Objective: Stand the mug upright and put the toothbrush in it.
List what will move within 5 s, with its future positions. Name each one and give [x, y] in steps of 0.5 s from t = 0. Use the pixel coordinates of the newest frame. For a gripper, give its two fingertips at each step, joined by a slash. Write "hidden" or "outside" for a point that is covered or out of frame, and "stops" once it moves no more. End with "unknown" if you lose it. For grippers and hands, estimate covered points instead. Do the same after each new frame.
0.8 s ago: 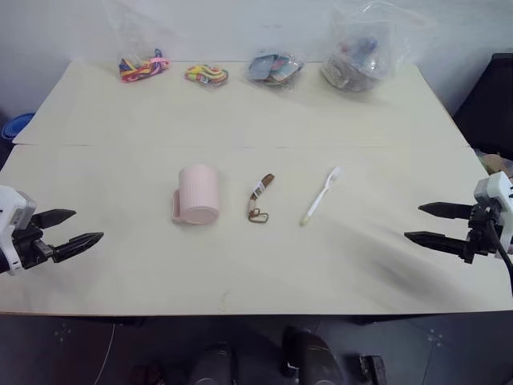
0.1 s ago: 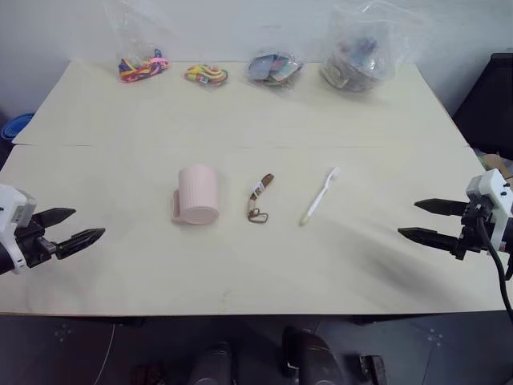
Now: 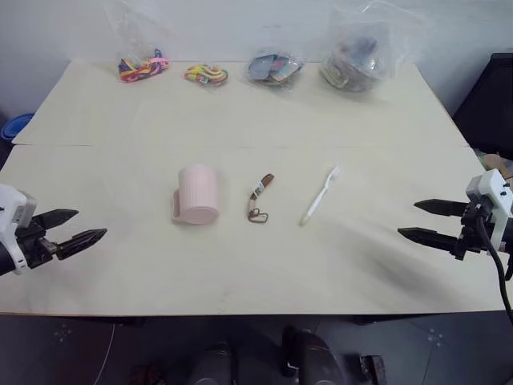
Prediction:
pink mug: [196, 195] [196, 195] [188, 197] [181, 199] [181, 199] [184, 198] [187, 197] [202, 192] [209, 190] [209, 193] [232, 182]
brown strap keychain: [258, 199] [258, 199] [251, 199] [244, 200] [235, 200] [309, 205] [384, 211] [425, 221] stops
white toothbrush: [320, 197] [320, 197] hidden [305, 193] [305, 193] [308, 194] [311, 194] [324, 197] stops
left gripper: [79, 211]/[107, 229] [85, 208]/[112, 228] [155, 204]/[163, 245] [160, 191]/[168, 232] [168, 186]/[177, 228] [188, 164]/[203, 199] [207, 141]/[228, 170] [174, 173]/[182, 182] [185, 191]/[186, 195] [193, 196]/[192, 202] [214, 175]/[212, 181]
right gripper: [414, 204]/[397, 229] [409, 200]/[390, 223] [273, 183]/[251, 204] [243, 197]/[220, 217] [239, 201]/[234, 206] [316, 183]/[302, 190] [394, 164]/[370, 175] [336, 175]/[328, 208] [304, 183]/[300, 219] [306, 182]/[301, 217] [310, 184]/[303, 216]

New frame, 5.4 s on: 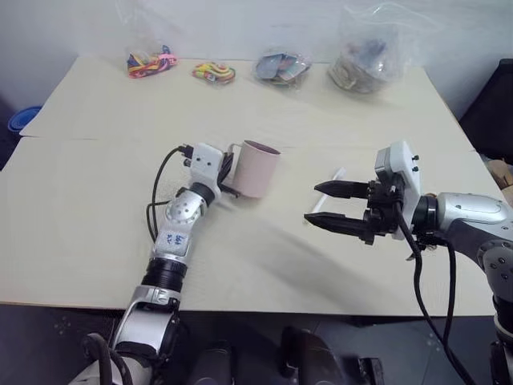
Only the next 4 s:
pink mug: [255, 169] [249, 176] [243, 181] [235, 185] [235, 185] [235, 185] [229, 186] [226, 187] [233, 186]
brown strap keychain: [427, 223] [425, 221] [422, 217] [416, 213] [416, 213] [416, 213] [410, 210] [406, 209] [413, 212]
white toothbrush: [325, 197] [327, 196] [329, 195] [328, 193] [330, 194] [331, 192] [255, 134] [210, 129] [227, 155]
left gripper: [234, 152]/[232, 159] [225, 154]/[225, 172] [213, 149]/[216, 182] [204, 146]/[208, 190] [208, 147]/[212, 191] [211, 146]/[215, 191] [172, 147]/[185, 185] [151, 147]/[170, 183] [143, 146]/[163, 181]
right gripper: [313, 188]/[304, 216] [315, 182]/[306, 202] [314, 178]/[307, 189] [312, 167]/[308, 170] [319, 177]/[315, 181] [325, 182]/[324, 188] [252, 128]/[248, 132] [210, 109]/[199, 114] [273, 128]/[259, 150]

